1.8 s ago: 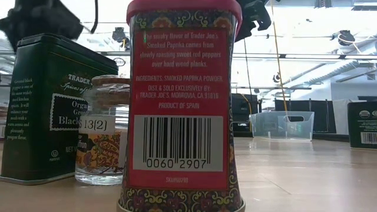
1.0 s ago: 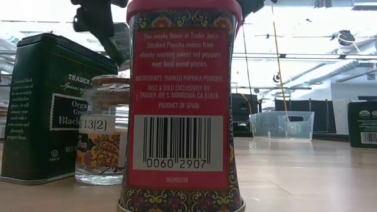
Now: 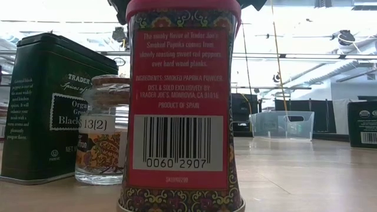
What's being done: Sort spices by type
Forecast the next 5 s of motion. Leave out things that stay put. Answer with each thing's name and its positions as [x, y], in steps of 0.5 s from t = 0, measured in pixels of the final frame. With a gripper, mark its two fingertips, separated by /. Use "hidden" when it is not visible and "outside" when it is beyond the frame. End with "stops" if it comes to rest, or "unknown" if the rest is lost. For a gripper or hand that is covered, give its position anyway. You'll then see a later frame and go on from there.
robot's left gripper: [161, 54]/[161, 47] [170, 49]/[171, 42] [172, 49]/[174, 42] [171, 48]/[172, 40] [142, 42]/[142, 36] [155, 20]/[154, 8] [176, 12]/outside [182, 18]/outside [187, 24]/[192, 6] [197, 23]/[201, 2] [198, 21]/[200, 9]
robot's right gripper: [178, 15]/[172, 33] [175, 25]/[172, 40] [175, 28]/[172, 39] [175, 32]/[174, 38] [203, 26]/[201, 32] outside/[221, 6] outside outside stops

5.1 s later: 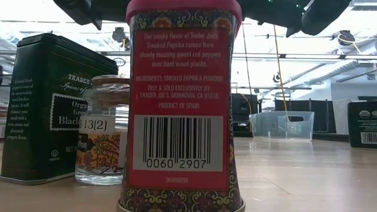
green black pepper tin: hidden hidden hidden hidden hidden hidden hidden hidden hidden [266, 80] [273, 91]
robot's left gripper: [198, 20]/[200, 11] [198, 20]/[200, 13] [192, 36]/[194, 31] [190, 44]/[192, 40] [186, 53]/[188, 51] [184, 58]/[186, 56] [184, 58]/[186, 56] [179, 52]/[183, 48] [154, 52]/[158, 48] stops
robot's right gripper: outside outside/[200, 5] [213, 10]/[208, 20] [204, 28]/[199, 34] [198, 36]/[192, 42] [193, 35]/[189, 40] [192, 36]/[190, 38] [202, 44]/[200, 46] [235, 57]/[233, 59] [258, 69]/[256, 70] [272, 85]/[270, 86]

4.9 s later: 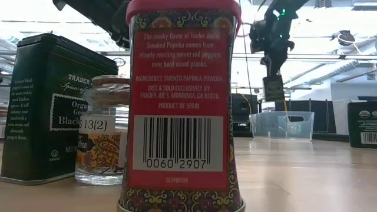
green black pepper tin: [273, 88] [272, 102] [271, 113] [271, 119] [271, 122] stops
robot's right gripper: [270, 79]/[268, 81] [272, 97]/[269, 97] [269, 105]/[266, 105] [268, 110]/[265, 109] [268, 113]/[265, 112] [268, 117]/[266, 116] [268, 117]/[265, 116] [268, 117]/[266, 116] [270, 118]/[266, 117] [272, 110]/[268, 108] [266, 91]/[262, 89]

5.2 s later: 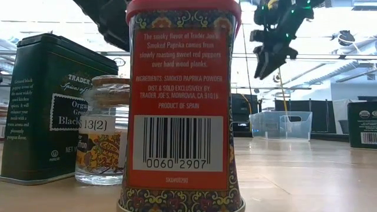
green black pepper tin: [60, 110] [60, 110] [60, 110] [60, 110] [60, 110] [60, 110] [60, 110] [60, 110] [60, 109] [60, 109] [52, 108]
robot's left gripper: [138, 55]/[141, 51] [119, 54]/[119, 47] [122, 50]/[120, 40] [119, 72]/[111, 65] [115, 83]/[105, 78] [110, 96]/[99, 95] [115, 95]/[99, 89] [108, 93]/[84, 86] stops
robot's right gripper: [259, 80]/[254, 78] [229, 45]/[226, 53] [225, 11]/[214, 20] [187, 14]/[172, 19] outside outside [85, 1]/[60, 13] [82, 43]/[58, 44] [91, 52]/[70, 56] [98, 61]/[79, 64] [93, 79]/[77, 79]

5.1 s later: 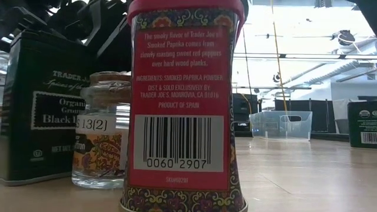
green black pepper tin: [50, 108] [94, 73] [130, 44] hidden hidden [257, 64] [273, 94] [273, 102] [275, 111] [275, 116] [274, 120]
robot's left gripper: [107, 95]/[83, 87] [106, 95]/[83, 87] [113, 88]/[90, 82] [141, 67]/[128, 63] [153, 64]/[146, 60] [150, 70]/[142, 65] stops
robot's right gripper: [89, 76]/[75, 77] [83, 30]/[70, 36] [154, 35]/[143, 42] [190, 20]/[183, 26] [232, 31]/[229, 34] [261, 58]/[259, 59] [275, 85]/[272, 85] [276, 93]/[273, 92] [276, 103]/[274, 101] [275, 107]/[273, 106] [273, 114]/[271, 112]

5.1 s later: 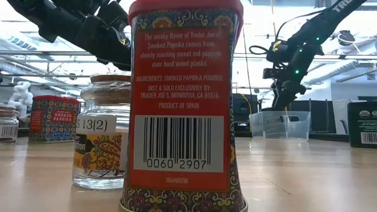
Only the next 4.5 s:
robot's right gripper: [273, 113]/[272, 112] [273, 113]/[272, 112] [275, 114]/[274, 113] [275, 114]/[273, 113] [275, 114]/[273, 113] [275, 114]/[273, 113] [274, 109]/[272, 108] [286, 109]/[285, 107] [289, 112]/[289, 112] [286, 120]/[286, 120]

